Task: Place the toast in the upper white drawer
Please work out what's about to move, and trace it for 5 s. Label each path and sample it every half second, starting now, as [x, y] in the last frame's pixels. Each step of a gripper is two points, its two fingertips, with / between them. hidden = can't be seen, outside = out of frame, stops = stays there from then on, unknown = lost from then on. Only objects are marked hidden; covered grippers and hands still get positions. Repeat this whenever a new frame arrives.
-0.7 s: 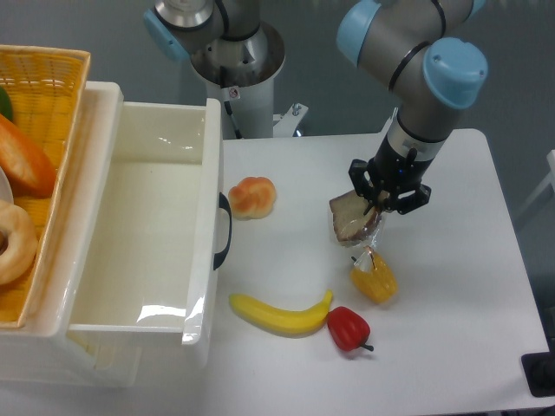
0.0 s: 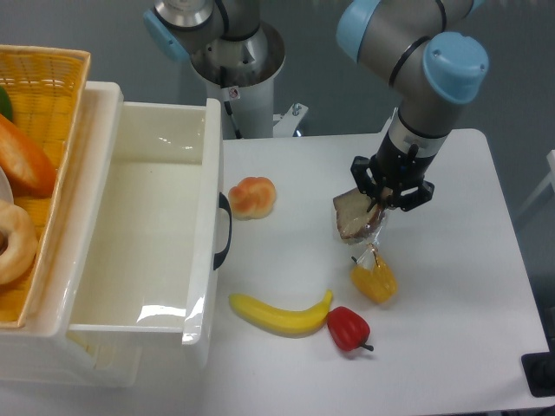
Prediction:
toast slice in clear bag: [358, 217] [353, 187] [347, 158] [324, 130] [295, 102] [275, 91] [260, 93] [242, 98] [221, 113] [207, 132] [199, 148]
gripper: [380, 214]/[373, 211] [382, 196]/[375, 193] [372, 156]/[365, 153] [346, 117]/[339, 114] [319, 89]/[312, 85] [296, 93]/[289, 89] [285, 92]/[277, 88] [264, 96]/[256, 92] [246, 111]/[238, 107] [229, 125]/[221, 121] [210, 140]/[202, 136]

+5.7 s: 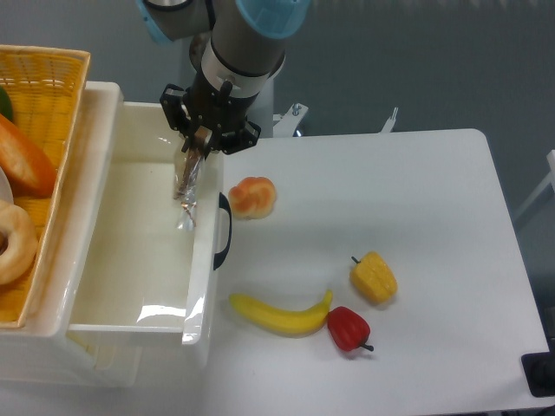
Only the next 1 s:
toast slice in clear bag: [189, 170] [172, 196] [155, 221]
gripper: [205, 156]/[190, 149] [227, 167]/[175, 143] [245, 167]/[190, 144]

